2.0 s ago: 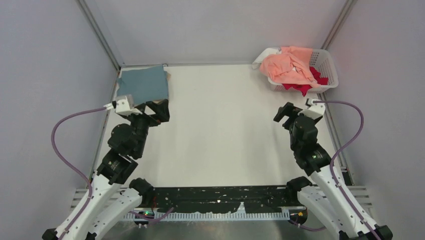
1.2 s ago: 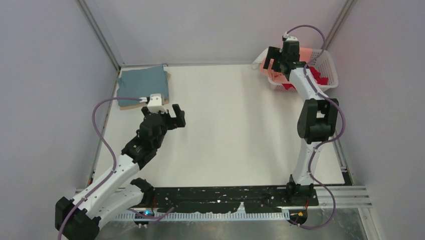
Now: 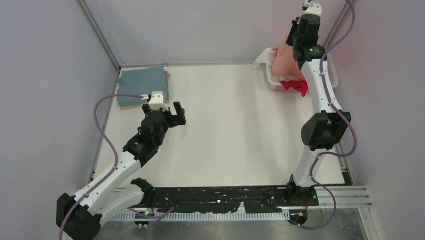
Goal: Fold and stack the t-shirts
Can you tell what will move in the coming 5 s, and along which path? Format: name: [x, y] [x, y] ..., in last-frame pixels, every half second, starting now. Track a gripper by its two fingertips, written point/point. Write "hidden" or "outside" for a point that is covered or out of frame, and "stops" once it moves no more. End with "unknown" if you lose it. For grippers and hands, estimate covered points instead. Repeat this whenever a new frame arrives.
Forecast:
salmon pink t-shirt: [290, 61] [300, 47] [220, 85] [228, 121] [232, 126] stops
robot's left gripper: [162, 110]/[183, 109] [161, 110]/[182, 108] [145, 121]/[165, 113] [138, 129]/[156, 118] [166, 122]/[183, 113] [185, 129]/[198, 124] [191, 130]/[201, 127] [194, 131]/[201, 131] [191, 131]/[192, 131] [189, 128]/[189, 128] [189, 128]/[189, 128]
robot's right gripper: [290, 34]/[292, 34] outside [223, 37]/[224, 36] [257, 96]/[265, 96] [258, 111]/[278, 112] [251, 118]/[270, 118] [251, 118]/[271, 118] [252, 119]/[272, 119] [240, 129]/[259, 125] [234, 143]/[252, 137] [246, 144]/[261, 141]

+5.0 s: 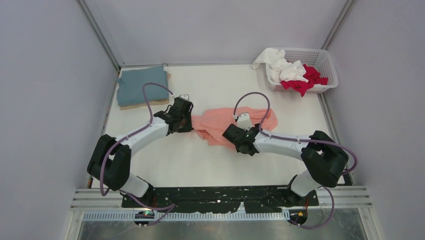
salmon pink t-shirt: [233, 126] [226, 126] [214, 122] [216, 120] [220, 136] [222, 146] stops
robot's left gripper: [189, 128]/[189, 128] [183, 123]/[183, 123] [145, 86]/[146, 86] [99, 91]/[99, 91] [162, 95]/[163, 95] [175, 108]/[176, 107] [169, 103]/[187, 101] [156, 130]/[174, 124] stops
robot's right gripper: [245, 144]/[261, 140] [259, 132]/[260, 132] [299, 90]/[301, 91] [350, 80]/[352, 81] [303, 89]/[305, 90] [288, 111]/[290, 111] [277, 106]/[296, 110] [242, 156]/[258, 149] [246, 165]/[255, 161] [255, 161]/[256, 160] [276, 138]/[278, 138]

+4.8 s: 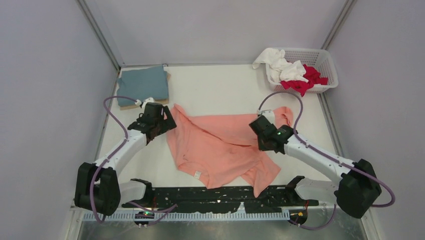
salmon pink t-shirt: [222, 146] [222, 145] [222, 145] [222, 145] [223, 145] [224, 146] [226, 146] [226, 146] [225, 141] [214, 124] [203, 120]
robot's left gripper: [155, 132]/[172, 124] [160, 125]/[175, 117] [159, 117]/[172, 109] [159, 114]/[168, 108] [162, 114]/[169, 109] [170, 113]/[177, 108] [178, 114]/[185, 110] [183, 116]/[187, 115] [182, 114]/[182, 114] [144, 76]/[145, 76] [70, 78]/[71, 78]
robot's right gripper: [265, 145]/[266, 145] [276, 133]/[277, 133] [275, 130]/[276, 130] [276, 128]/[277, 128] [278, 123]/[279, 123] [293, 106]/[294, 106] [292, 109]/[294, 109] [291, 111]/[292, 112] [291, 110]/[292, 110] [305, 93]/[307, 94] [355, 87]/[357, 87]

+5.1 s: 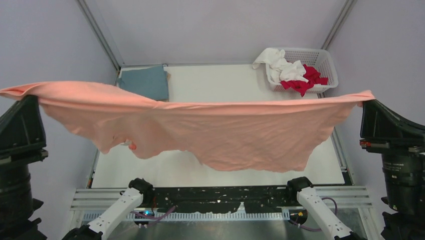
salmon pink t-shirt: [203, 128] [212, 144] [222, 160] [223, 159] [223, 158] [222, 150] [221, 142] stops
robot's left gripper: [31, 89]/[32, 89] [132, 45]/[133, 45] [166, 85]/[185, 84] [169, 110]/[188, 106] [179, 123]/[196, 119] [185, 109]/[201, 105] [185, 100]/[201, 95] [183, 113]/[199, 109] [183, 129]/[199, 125] [183, 128]/[199, 123] [180, 128]/[196, 124]
robot's right gripper: [368, 92]/[369, 91] [324, 68]/[326, 68] [272, 99]/[290, 103] [261, 111]/[279, 115] [258, 124]/[276, 128] [263, 112]/[279, 117] [264, 105]/[281, 110] [255, 122]/[273, 125] [265, 153]/[283, 161] [278, 153]/[296, 164] [278, 155]/[292, 160]

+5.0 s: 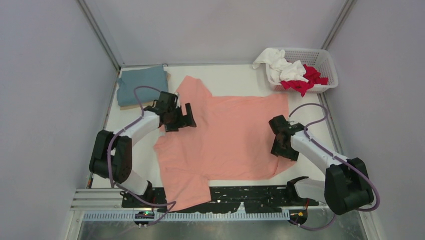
salmon pink t-shirt: [221, 141] [221, 141] [221, 141] [221, 141] [221, 141] [222, 139] [224, 133] [224, 126] [224, 124] stops
robot's left gripper: [179, 129]/[196, 125] [175, 140]/[192, 137] [176, 165]/[194, 168] [171, 193]/[186, 196] [173, 201]/[178, 201] [182, 185]/[183, 185] [188, 155]/[188, 155] [182, 137]/[182, 137] [176, 129]/[176, 129] [176, 125]/[176, 125] [179, 119]/[179, 118]
robot's right gripper: [278, 155]/[292, 159] [283, 157]/[286, 158] [284, 156]/[285, 156] [281, 155]/[281, 155] [279, 155]/[280, 155] [279, 153]/[280, 153] [280, 141]/[280, 142] [283, 130]/[284, 130] [289, 126]/[289, 126] [292, 123]/[292, 123] [294, 125]/[295, 126]

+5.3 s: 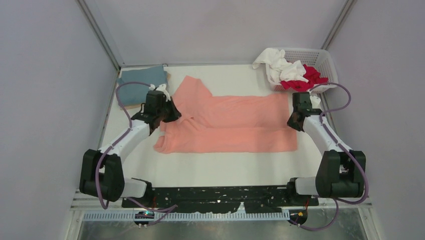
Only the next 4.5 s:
salmon pink t-shirt: [225, 121] [225, 121] [225, 121] [224, 125] [222, 134] [221, 141] [220, 143] stops
robot's left gripper: [180, 114]/[180, 114] [165, 104]/[182, 98] [177, 127]/[193, 122] [173, 138]/[189, 132] [169, 153]/[185, 145] [168, 158]/[184, 150] [165, 163]/[181, 154] [164, 156]/[180, 148] [170, 96]/[188, 90] [170, 92]/[186, 86]
robot's right gripper: [295, 127]/[295, 127] [286, 120]/[301, 128] [265, 126]/[282, 132] [264, 132]/[280, 138] [265, 141]/[282, 149] [267, 150]/[284, 160] [267, 155]/[283, 165] [266, 151]/[283, 160] [269, 121]/[285, 130] [265, 119]/[282, 126]

